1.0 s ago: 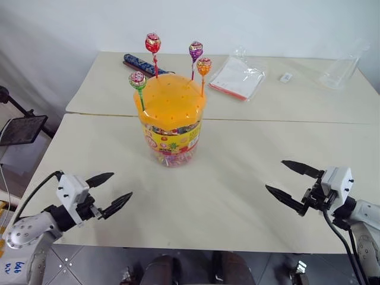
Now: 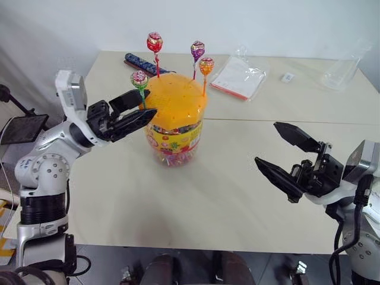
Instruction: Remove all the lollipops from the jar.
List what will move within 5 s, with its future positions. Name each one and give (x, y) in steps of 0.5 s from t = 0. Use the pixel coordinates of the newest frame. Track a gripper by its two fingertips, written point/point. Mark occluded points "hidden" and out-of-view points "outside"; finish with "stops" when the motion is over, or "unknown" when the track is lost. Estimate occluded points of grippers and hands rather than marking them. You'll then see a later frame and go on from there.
green lollipop: (141, 88) (118, 71) (85, 156) (82, 191) (87, 191) (89, 190) (88, 191) (85, 194) (82, 195) (79, 196) (76, 197)
red lollipop: (156, 50) (152, 51) (147, 52) (155, 52) (153, 51) (158, 49) (145, 28) (87, 129) (95, 155) (102, 181) (107, 202)
orange lollipop: (205, 73) (203, 73) (200, 74) (206, 73) (204, 72) (209, 71) (205, 72) (204, 71) (199, 71) (194, 72) (189, 71)
purple lollipop: (197, 57) (193, 56) (189, 56) (195, 56) (193, 56) (197, 55) (194, 56) (193, 55) (188, 55) (184, 55) (179, 55)
left gripper: (150, 91)/(157, 110) (132, 73)/(136, 80) (95, 157)/(97, 159) (81, 176)/(87, 181) (95, 126)/(106, 136) (157, 59)/(166, 68) (155, 42)/(158, 45) (92, 136)/(94, 138) (92, 126)/(96, 132) (92, 115)/(98, 126) (94, 106)/(102, 121)
right gripper: (274, 123)/(255, 157) (261, 121)/(245, 159) (233, 153)/(235, 197) (246, 155)/(245, 192) (271, 132)/(262, 165) (299, 104)/(282, 133) (299, 110)/(281, 141) (240, 131)/(239, 175) (226, 110)/(219, 148) (212, 89)/(198, 120) (196, 72)/(178, 97)

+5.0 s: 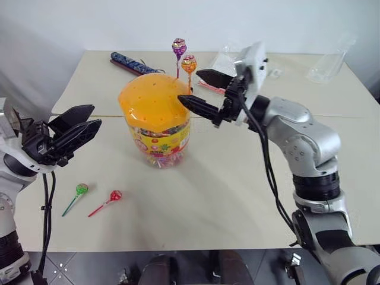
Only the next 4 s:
orange lollipop: (189, 71) (232, 110) (274, 149) (291, 173) (276, 162) (262, 151) (261, 148) (264, 148) (260, 147)
purple lollipop: (179, 55) (178, 56) (177, 56) (178, 56) (176, 55) (173, 54) (215, 76) (288, 140) (305, 169)
left gripper: (94, 106)/(102, 121) (107, 122)/(113, 141) (121, 139)/(124, 162) (123, 142)/(127, 165) (104, 126)/(110, 145) (86, 111)/(94, 125) (98, 112)/(105, 128) (134, 135)/(137, 159) (152, 156)/(153, 182)
right gripper: (196, 72)/(178, 97) (236, 112)/(224, 128) (276, 151)/(271, 159) (287, 164)/(285, 171) (236, 119)/(233, 125) (184, 74)/(180, 79) (215, 86)/(212, 90) (292, 144)/(290, 148) (311, 169)/(309, 174)

